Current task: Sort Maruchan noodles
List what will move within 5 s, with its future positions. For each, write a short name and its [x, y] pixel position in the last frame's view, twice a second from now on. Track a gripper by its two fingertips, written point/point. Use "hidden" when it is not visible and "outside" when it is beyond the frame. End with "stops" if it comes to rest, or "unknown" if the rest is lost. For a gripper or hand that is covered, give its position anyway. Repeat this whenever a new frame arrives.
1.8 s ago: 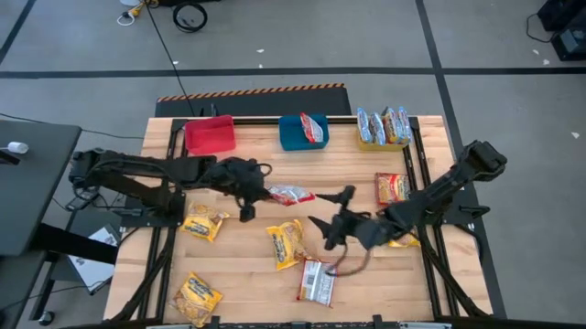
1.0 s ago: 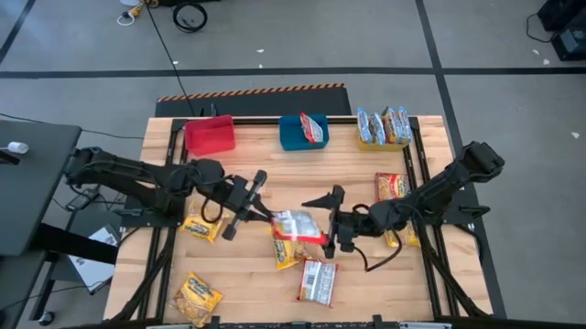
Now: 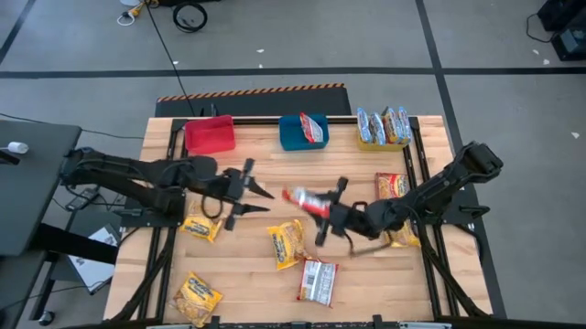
red noodle packet: [307, 202] [291, 131] [302, 134] [324, 134] [343, 130] [346, 128] [337, 134] [323, 136] [330, 134] [341, 133] [342, 130]
red noodle packet: [311, 128] [311, 128] [315, 131] [334, 131] [349, 129] [352, 128] [350, 132] [342, 132] [344, 131] [351, 130] [353, 128]
teal bin: [303, 133] [303, 133] [304, 133] [320, 136] [331, 137] [331, 137] [331, 139] [326, 136] [328, 134] [333, 135] [334, 133]
robot's left gripper: [273, 199]/[269, 211] [249, 188]/[249, 201] [238, 182]/[240, 194] [234, 188]/[236, 201] [239, 182]/[242, 194] [249, 183]/[252, 196] stops
robot's right gripper: [296, 201]/[300, 191] [294, 139]/[300, 133] [285, 123]/[292, 120] [315, 128]/[322, 125] [340, 123]/[347, 120] [335, 118]/[342, 115] [333, 130]/[340, 128] [317, 133]/[324, 134] [320, 133]/[327, 133] [342, 131]/[349, 130] [341, 126]/[353, 123]

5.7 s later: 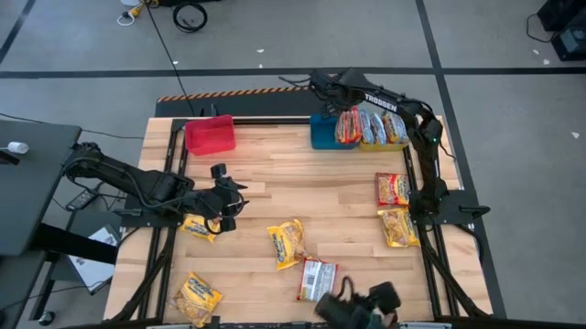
red noodle packet: [343, 126] [343, 128] [340, 129] [324, 129] [320, 128] stops
red noodle packet: [354, 125] [354, 126] [351, 127] [335, 127] stops
teal bin: [334, 132] [334, 132] [331, 132] [314, 134] stops
red noodle packet: [393, 188] [393, 188] [393, 188] [393, 188] [393, 188] [393, 188] [393, 188] [393, 188] [375, 193] [353, 198] [334, 204]
robot's left gripper: [247, 188]/[250, 200] [246, 191]/[248, 204] [236, 205]/[234, 218] [238, 195]/[237, 208] [239, 189]/[240, 201] [245, 188]/[247, 200] [246, 190]/[247, 202] [246, 187]/[247, 200] [246, 189]/[247, 201] [252, 194]/[253, 206] [276, 205]/[278, 217]
robot's right gripper: [339, 110]/[351, 103] [311, 144]/[315, 132] [304, 142]/[311, 133] [278, 142]/[285, 134] [302, 140]/[310, 130] [309, 156]/[316, 143] [371, 203]/[380, 192] [385, 199]/[395, 190] [361, 202]/[370, 193] [345, 207]/[352, 198] [339, 191]/[347, 184]

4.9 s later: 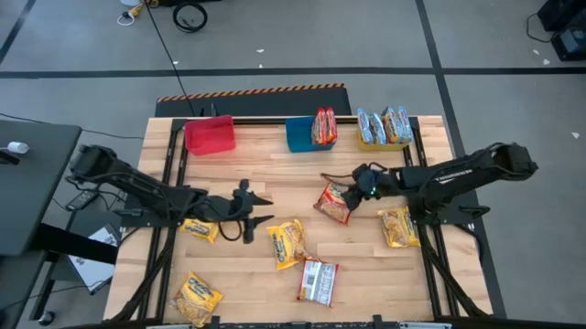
red noodle packet: [335, 203] [329, 206] [317, 183] [301, 142] [303, 129] [311, 132] stops
robot's left gripper: [274, 204]/[276, 216] [270, 218]/[271, 231] [248, 201]/[249, 214] [246, 178]/[249, 190] [247, 181]/[250, 193] [252, 175]/[255, 187] [264, 166]/[268, 176] [261, 179]/[263, 190] [253, 225]/[249, 237] [249, 236]/[244, 249] [249, 240]/[244, 253]
robot's right gripper: [341, 195]/[348, 188] [334, 199]/[340, 189] [324, 197]/[325, 195] [305, 149]/[305, 149] [310, 119]/[310, 119] [315, 120]/[315, 120] [319, 119]/[319, 119] [310, 128]/[312, 126] [309, 259]/[307, 253] [312, 283]/[306, 271] [344, 286]/[334, 279]

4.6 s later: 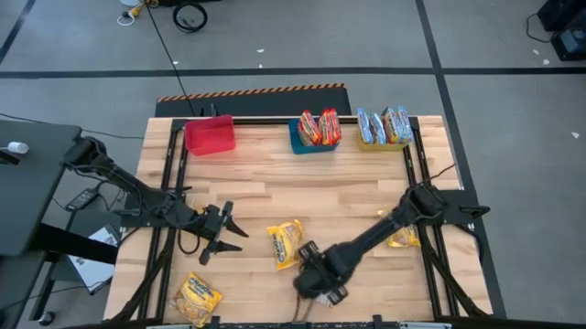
red noodle packet: [318, 281] [317, 281] [310, 279] [298, 253] [296, 208] [298, 172] [300, 136] [297, 125] stops
yellow noodle packet: [287, 244] [287, 244] [285, 240] [282, 235] stops
yellow noodle packet: [203, 222] [203, 222] [203, 222] [203, 222] [203, 222] [203, 222] [203, 222] [203, 222] [204, 223] [219, 218] [233, 213]
robot's left gripper: [248, 238]/[243, 251] [249, 240]/[244, 252] [249, 240]/[244, 252] [250, 236]/[246, 248] [246, 224]/[246, 236] [245, 209]/[247, 221] [248, 206]/[250, 218] [242, 208]/[244, 221] [200, 216]/[205, 227] [198, 215]/[199, 228] [228, 199]/[230, 213]
robot's right gripper: [321, 284]/[313, 272] [342, 288]/[332, 282] [325, 287]/[320, 283] [311, 280]/[311, 279] [305, 190]/[305, 189] [301, 124]/[301, 124] [300, 135]/[300, 135] [297, 121]/[300, 122] [297, 125]/[301, 122] [306, 191]/[307, 182] [309, 207]/[310, 198]

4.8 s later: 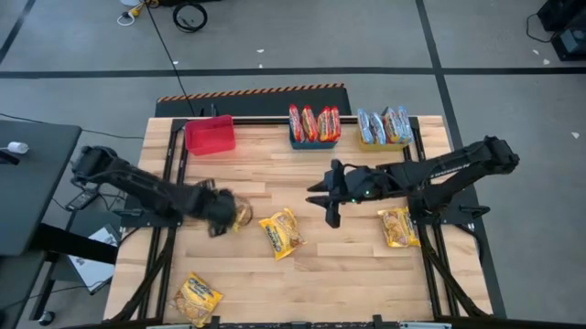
yellow noodle packet: [233, 213] [233, 213] [238, 211] [230, 181] [221, 150] [219, 128] [220, 120] [226, 130] [230, 135] [233, 136] [235, 137]
red bin: [210, 135] [210, 135] [210, 135] [210, 135] [210, 135] [210, 135] [210, 136] [212, 138] [215, 140] [220, 139] [225, 139]
robot's left gripper: [220, 202]/[224, 214] [225, 208]/[223, 222] [230, 209]/[225, 224] [229, 202]/[229, 204] [227, 155]/[227, 155] [219, 131]/[219, 131] [218, 124]/[218, 124] [226, 132]/[226, 132] [233, 139]/[234, 138] [234, 131]/[238, 129] [223, 133]/[232, 135]
robot's right gripper: [306, 199]/[307, 190] [319, 219]/[320, 210] [322, 219]/[324, 209] [323, 224]/[325, 215] [324, 230]/[326, 221] [326, 239]/[327, 230] [328, 244]/[329, 234] [328, 241]/[329, 232] [325, 233]/[327, 224] [323, 224]/[325, 215] [322, 219]/[325, 210]

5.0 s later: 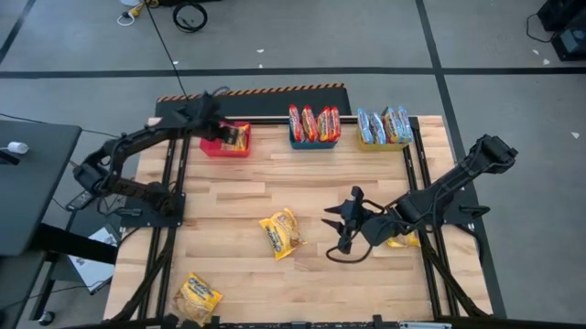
yellow noodle packet: [235, 137] [236, 138] [238, 137] [241, 133] [245, 129] [247, 131] [251, 133] [256, 133] stops
red bin: [225, 139] [228, 139] [230, 137] [230, 137] [231, 136] [231, 136] [235, 136] [240, 136] stops
robot's left gripper: [223, 133]/[232, 135] [234, 140]/[243, 142] [237, 142]/[240, 143] [237, 131]/[237, 131] [242, 128]/[242, 128] [245, 129]/[245, 129] [250, 133]/[250, 133] [255, 138]/[255, 138] [255, 135]/[259, 135] [245, 133]/[250, 138] [261, 203]/[259, 215]
robot's right gripper: [322, 219]/[325, 210] [323, 217]/[325, 208] [323, 222]/[325, 213] [324, 224]/[326, 215] [324, 225]/[326, 216] [324, 226]/[326, 217] [323, 221]/[326, 212] [312, 215]/[315, 207] [305, 219]/[307, 210] stops

